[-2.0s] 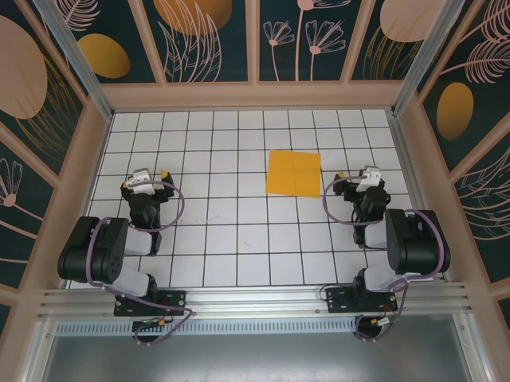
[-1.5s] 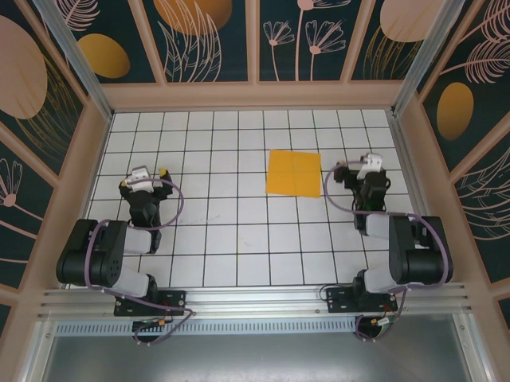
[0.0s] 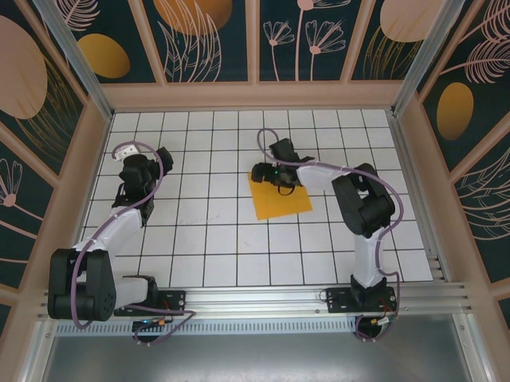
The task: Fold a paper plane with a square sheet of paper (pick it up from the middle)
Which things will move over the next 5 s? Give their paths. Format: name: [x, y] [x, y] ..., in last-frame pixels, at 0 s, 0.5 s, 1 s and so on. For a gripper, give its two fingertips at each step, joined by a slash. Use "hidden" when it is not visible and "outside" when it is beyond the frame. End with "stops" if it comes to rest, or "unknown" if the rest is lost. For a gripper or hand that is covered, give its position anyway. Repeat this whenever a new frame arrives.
orange square paper sheet: [279, 193] [277, 199] [276, 205] [274, 211] [273, 209] [266, 202] [251, 185] [262, 190] [268, 188] stops
robot's left gripper: [136, 166]/[160, 152] [143, 171]/[167, 157] [151, 174]/[174, 161] [151, 173]/[174, 160] [152, 174]/[174, 161] [157, 174]/[178, 161] [179, 181]/[196, 168] [194, 184]/[210, 171] [220, 186]/[233, 176] [249, 185]/[257, 178] [256, 183]/[259, 180]
robot's right gripper: [257, 177]/[277, 180] [255, 188]/[281, 186] [262, 213]/[287, 206] [265, 212]/[287, 206] [267, 211]/[287, 206] [264, 202]/[269, 201] [253, 181]/[258, 183] [265, 187]/[277, 189] [271, 185]/[282, 188] stops

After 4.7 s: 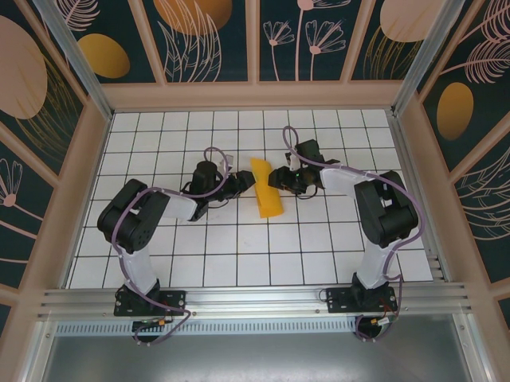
robot's left gripper: [251, 184]/[257, 179] [258, 181]/[258, 181] [260, 180]/[260, 180] [255, 188]/[256, 188] [247, 187]/[251, 184] [241, 181]/[247, 178] [238, 179]/[243, 177] [238, 177]/[244, 175] [241, 178]/[246, 175] [248, 176]/[253, 174] [255, 180]/[257, 179]
robot's right gripper: [270, 184]/[281, 187] [272, 182]/[282, 186] [281, 175]/[292, 180] [269, 183]/[281, 187] [272, 187]/[281, 189] stops

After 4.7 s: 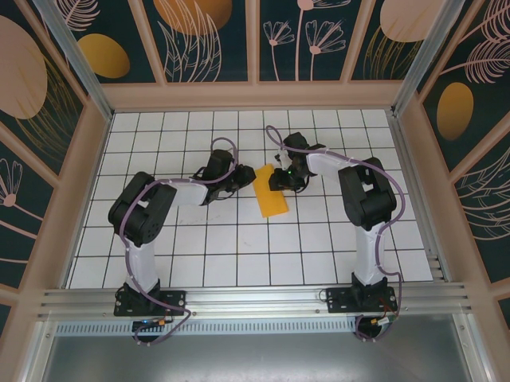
robot's left gripper: [251, 176]/[254, 175] [259, 179]/[261, 178] [259, 183]/[260, 182] stops
robot's right gripper: [273, 190]/[282, 190] [273, 190]/[282, 190] [273, 190]/[282, 190] [272, 188]/[282, 188] [276, 176]/[278, 177] [267, 181]/[268, 181] [272, 182]/[272, 182] [285, 174]/[285, 174] [268, 176]/[269, 176] [279, 169]/[279, 169] [264, 165]/[264, 165]

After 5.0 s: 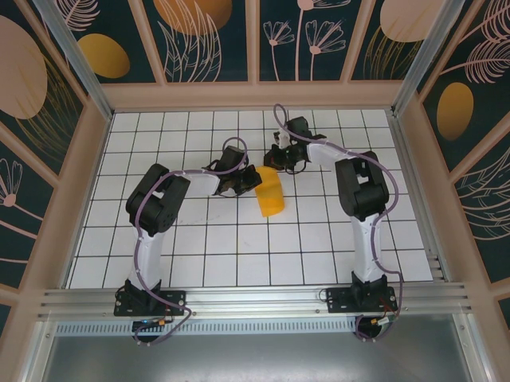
robot's right gripper: [264, 165]/[264, 165] [272, 164]/[272, 164] [280, 161]/[281, 161] [270, 193]/[271, 193] [274, 201]/[274, 201] [281, 208]/[281, 208] [274, 189]/[274, 189] [286, 201]/[286, 201] [281, 185]/[281, 185] [276, 186]/[276, 186] [281, 192]/[281, 192]

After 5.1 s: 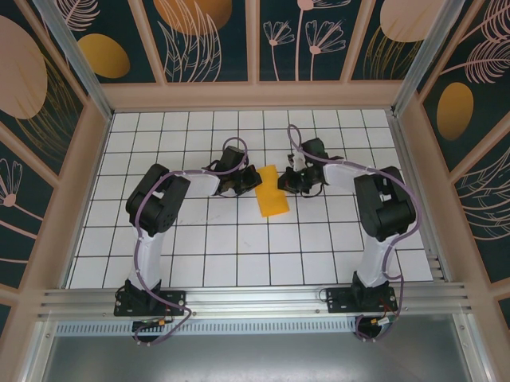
orange square paper sheet: [271, 190] [271, 190] [269, 190] [268, 190] [263, 189] [252, 184] [248, 182] [252, 186] [256, 192] stops
robot's left gripper: [258, 183]/[259, 183] [258, 183]/[259, 183] [259, 183]/[259, 183] [257, 181]/[261, 180] [233, 171]/[241, 167] [217, 187]/[225, 182] [213, 189]/[222, 183] [218, 185]/[227, 178] [230, 188]/[238, 183] [248, 198]/[249, 197] [253, 205]/[254, 205]
robot's right gripper: [278, 188]/[278, 188] [277, 199]/[278, 199] [286, 210]/[286, 210] [290, 203]/[292, 204] [277, 205]/[278, 206] [261, 209]/[261, 209] [251, 176]/[251, 176] [259, 167]/[259, 167] [273, 177]/[273, 177] [273, 192]/[274, 192] [264, 200]/[265, 201]

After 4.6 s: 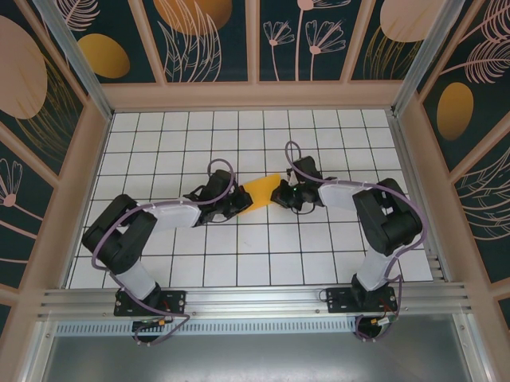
robot's left gripper: [250, 201]/[251, 201] [255, 203]/[256, 203] [256, 206]/[256, 206] [255, 207]/[255, 206] [255, 207]/[255, 206] [255, 206]/[255, 206] [254, 206]/[255, 206] [255, 206]/[255, 206] [262, 197]/[262, 197] [263, 201]/[264, 200] [262, 203]/[262, 202]
robot's right gripper: [271, 199]/[272, 200] [264, 202]/[264, 202] [264, 204]/[264, 204] [267, 202]/[268, 202] [280, 190]/[280, 190] [267, 201]/[267, 202] [292, 188]/[292, 188] [272, 197]/[272, 197] [272, 201]/[272, 201] [272, 200]/[272, 201] [270, 195]/[271, 196]

